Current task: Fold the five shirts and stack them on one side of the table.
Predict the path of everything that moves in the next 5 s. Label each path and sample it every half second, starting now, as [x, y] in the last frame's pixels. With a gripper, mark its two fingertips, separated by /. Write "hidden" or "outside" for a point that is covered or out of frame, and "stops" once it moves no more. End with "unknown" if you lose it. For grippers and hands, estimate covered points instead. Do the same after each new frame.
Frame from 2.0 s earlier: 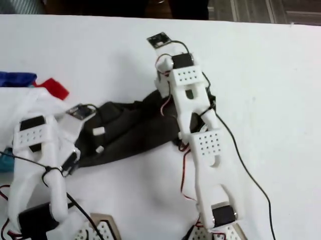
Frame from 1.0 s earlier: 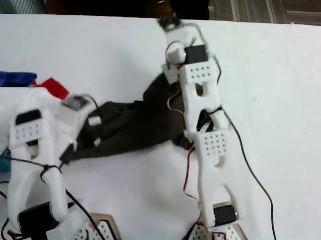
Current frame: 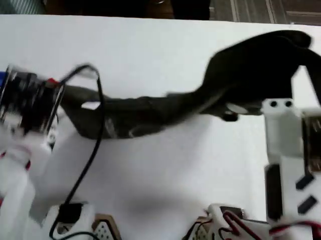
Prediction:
dark green printed T-shirt: [191, 95] [190, 117] [189, 150] [178, 172] [166, 140] [159, 118] [160, 133] [160, 138] [160, 144] [161, 150] [162, 154]
left gripper: [54, 89]/[50, 89] [25, 94]/[20, 94] [19, 118]/[13, 118] [27, 120]/[22, 121] [65, 80]/[61, 80] [89, 52]/[86, 52] [94, 77]/[91, 77] [95, 97]/[91, 97] [95, 117]/[92, 117] [94, 149]/[91, 150] [93, 167]/[90, 169]
right gripper: [302, 52]/[308, 50] [309, 72]/[315, 72] [306, 130]/[312, 130] [295, 148]/[301, 148] [260, 83]/[265, 83] [235, 39]/[239, 39] [213, 77]/[217, 77] [221, 87]/[225, 87] [228, 97]/[232, 97] [231, 144]/[235, 143] [230, 178]/[234, 176]

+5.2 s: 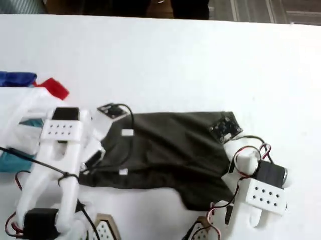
dark green printed T-shirt: [162, 155] [162, 155] [162, 155] [162, 152] [165, 141] [166, 133] [165, 133] [164, 134] [162, 135] stops
left gripper: [92, 169]/[89, 170] [98, 166]/[86, 161] [103, 144]/[90, 137] [108, 133]/[98, 128] [110, 112]/[104, 110] [111, 100]/[103, 97] [107, 111]/[95, 105] [96, 129]/[86, 121] [85, 132]/[79, 128] [80, 135]/[76, 132] [81, 139]/[77, 137]
right gripper: [230, 181]/[234, 179] [230, 179]/[239, 174] [232, 161]/[243, 156] [216, 140]/[227, 135] [213, 116]/[220, 114] [218, 103]/[227, 101] [218, 104]/[231, 101] [215, 126]/[227, 121] [210, 146]/[222, 140] [202, 150]/[212, 143] [198, 149]/[205, 144]

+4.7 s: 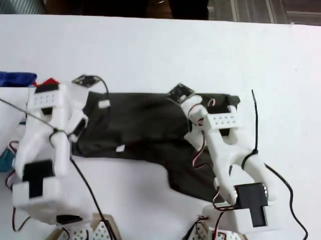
dark green printed T-shirt: [161, 136] [161, 136] [161, 136] [161, 137] [161, 138] [161, 139] [160, 139] [160, 140] [161, 140] [162, 139] [162, 128]
left gripper: [80, 138]/[76, 136] [81, 140]/[77, 138] [82, 142]/[78, 140] [83, 142]/[79, 140] [93, 145]/[89, 143] [106, 149]/[102, 147] [92, 154]/[85, 147] [93, 132]/[80, 124] [109, 117]/[98, 111] [111, 109]/[106, 107] [109, 106]/[106, 104]
right gripper: [198, 150]/[207, 143] [197, 149]/[204, 144] [197, 148]/[200, 145] [203, 151]/[206, 149] [202, 153]/[206, 151] [200, 155]/[204, 152] [199, 145]/[210, 140] [205, 134]/[217, 129] [219, 123]/[230, 121] [225, 120]/[231, 120] [226, 102]/[230, 102]

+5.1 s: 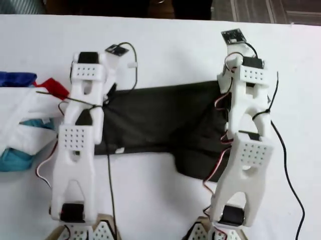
left gripper: [109, 106]/[105, 104] [104, 95]/[92, 91] [100, 111]/[89, 107] [96, 126]/[86, 123] [92, 141]/[82, 139] stops
right gripper: [226, 97]/[230, 97] [228, 92]/[239, 91] [213, 113]/[224, 110] [199, 134]/[209, 128] [184, 155]/[195, 146] [188, 159]/[196, 152] [193, 159]/[200, 152] [197, 152]/[205, 146] [191, 154]/[199, 147] [185, 158]/[193, 151] [182, 169]/[191, 161]

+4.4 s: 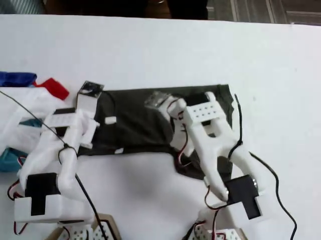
dark green printed T-shirt: [160, 126] [160, 127] [160, 128] [160, 128] [160, 128] [160, 128] [156, 122] [153, 119] stops
right gripper: [186, 155]/[193, 149] [183, 167]/[191, 159] [180, 178]/[189, 169] [180, 183]/[189, 174] [182, 184]/[190, 175] [185, 172]/[189, 169] [192, 134]/[196, 131] [197, 106]/[201, 103] [197, 106]/[205, 101] [183, 114]/[194, 107] [159, 125]/[169, 118]

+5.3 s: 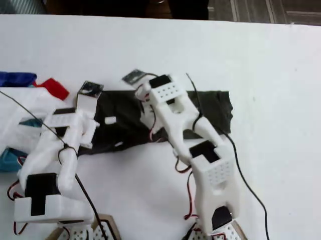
dark green printed T-shirt: [153, 119] [153, 119] [153, 119] [153, 119] [153, 119] [153, 119] [153, 119] [153, 119] [153, 119] [159, 119] [165, 118]
left gripper: [92, 141]/[82, 139] [92, 141]/[82, 139] [92, 141]/[82, 139] [92, 141]/[82, 139] [92, 141]/[82, 139] [92, 141]/[82, 139] [92, 136]/[81, 134] [91, 131]/[79, 129] [91, 125]/[77, 125] [106, 119]/[96, 118] [121, 112]/[115, 111]
right gripper: [153, 133]/[162, 125] [154, 118]/[164, 110] [169, 115]/[178, 106] [191, 119]/[201, 111] [214, 124]/[223, 116] [224, 116]/[234, 109] [230, 133]/[240, 128] [236, 149]/[246, 147] [243, 166]/[253, 166] [245, 169]/[255, 169] [247, 171]/[257, 171]

